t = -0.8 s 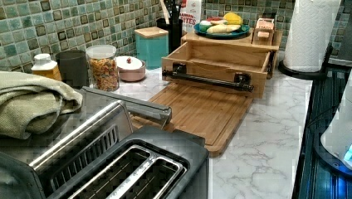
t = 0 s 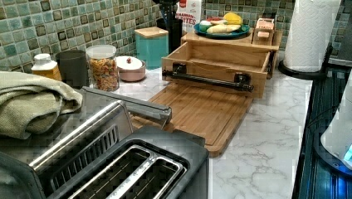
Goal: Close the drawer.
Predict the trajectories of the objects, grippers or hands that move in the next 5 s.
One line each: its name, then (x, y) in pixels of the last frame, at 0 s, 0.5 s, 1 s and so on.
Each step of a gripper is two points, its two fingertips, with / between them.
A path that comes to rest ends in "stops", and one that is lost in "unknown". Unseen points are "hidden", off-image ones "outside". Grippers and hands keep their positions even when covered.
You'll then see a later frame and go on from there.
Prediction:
wooden drawer with black handle: (218, 67) (218, 67) (218, 67) (218, 67) (218, 67) (219, 65) (223, 59) (229, 52) (231, 49) stops
black robot gripper: (169, 32)/(172, 30) (173, 53)/(176, 52) (178, 73)/(181, 71) (176, 83)/(180, 82) (184, 93)/(188, 92) (198, 92)/(201, 91) (205, 84)/(209, 84) (214, 74)/(218, 74) (219, 70)/(222, 70) stops

